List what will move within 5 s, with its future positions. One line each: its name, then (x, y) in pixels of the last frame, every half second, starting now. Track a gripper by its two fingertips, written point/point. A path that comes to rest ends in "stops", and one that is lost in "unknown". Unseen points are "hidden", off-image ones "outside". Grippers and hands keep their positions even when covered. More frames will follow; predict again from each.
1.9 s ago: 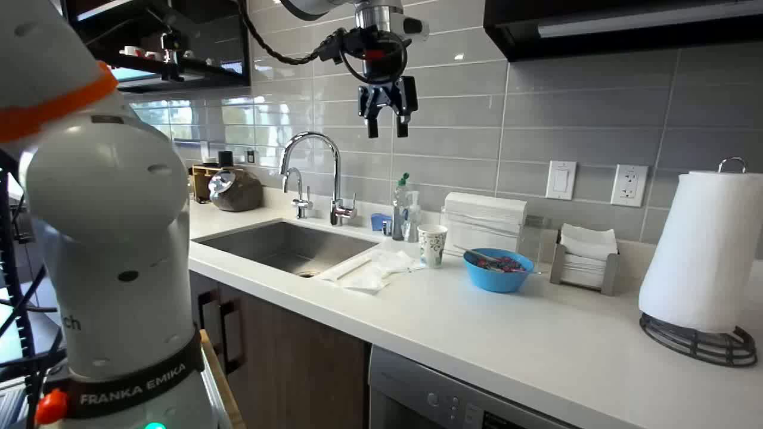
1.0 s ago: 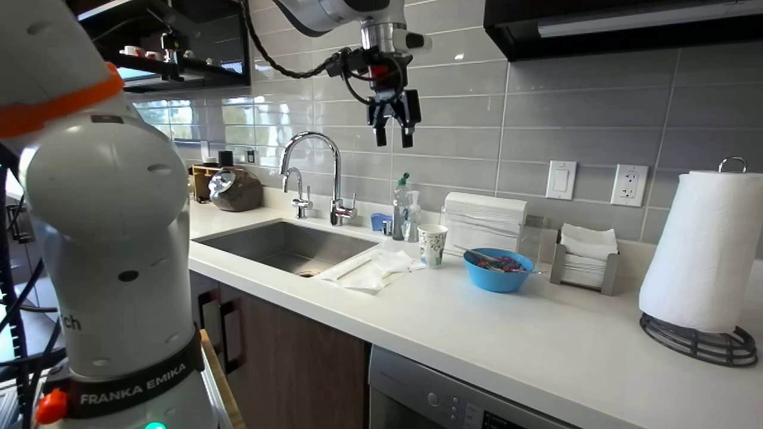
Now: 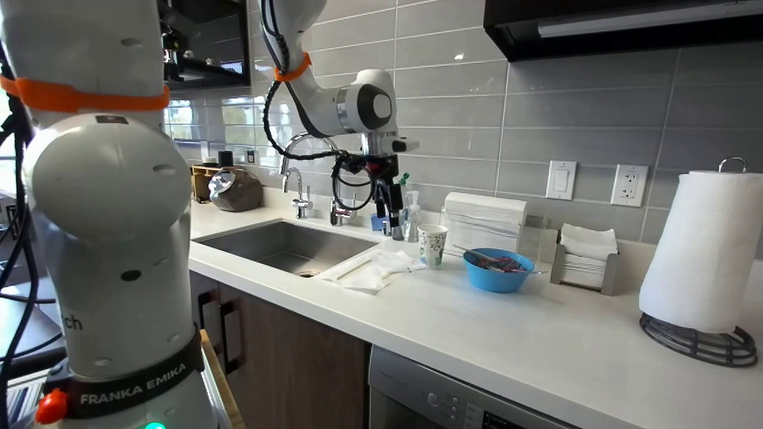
gripper: (395, 225)/(382, 217) (393, 237)/(381, 227) (392, 245)/(380, 234) (400, 260)/(391, 250) (404, 265)/(398, 258) (407, 267)/(403, 263) stops

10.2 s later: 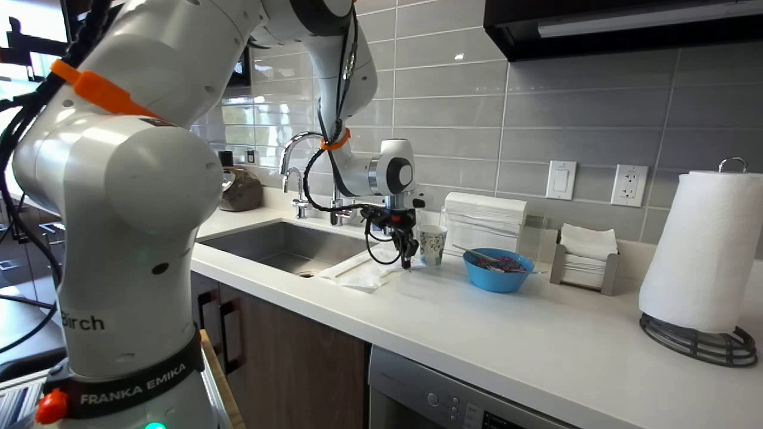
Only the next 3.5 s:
gripper: (407, 266)/(406, 266) (406, 260)/(405, 259) (404, 257)/(404, 257) (411, 236)/(410, 235) (417, 220)/(416, 219) (426, 222)/(425, 221) (433, 225)/(428, 221) (410, 207)/(395, 198)

